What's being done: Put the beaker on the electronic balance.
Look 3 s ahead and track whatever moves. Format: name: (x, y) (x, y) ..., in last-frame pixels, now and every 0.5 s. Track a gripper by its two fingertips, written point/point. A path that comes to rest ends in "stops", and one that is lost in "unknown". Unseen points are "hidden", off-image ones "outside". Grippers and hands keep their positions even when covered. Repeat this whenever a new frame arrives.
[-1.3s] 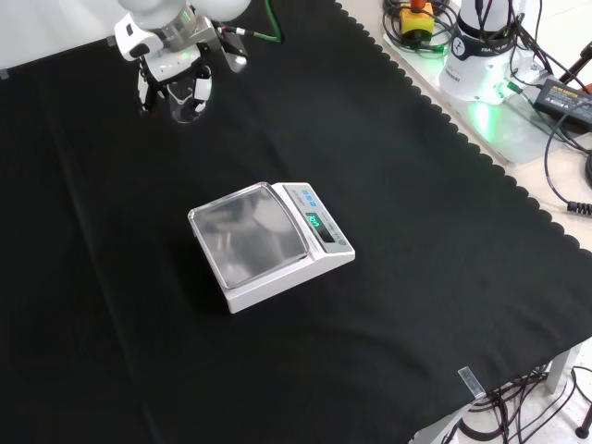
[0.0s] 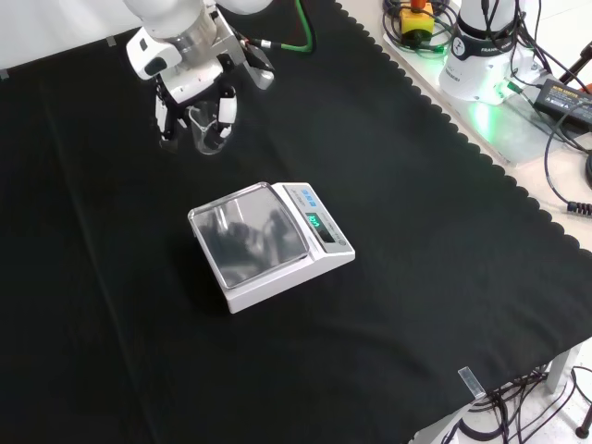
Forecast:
clear glass beaker: (206, 129) (217, 149) (229, 172) (242, 196) (254, 216) (260, 223) (261, 222)
robot gripper: (168, 148)/(214, 144) (179, 172)/(225, 165) (193, 198)/(239, 189) (209, 224)/(253, 214) (222, 246)/(265, 234) (225, 254)/(273, 242) (221, 253)/(279, 243)

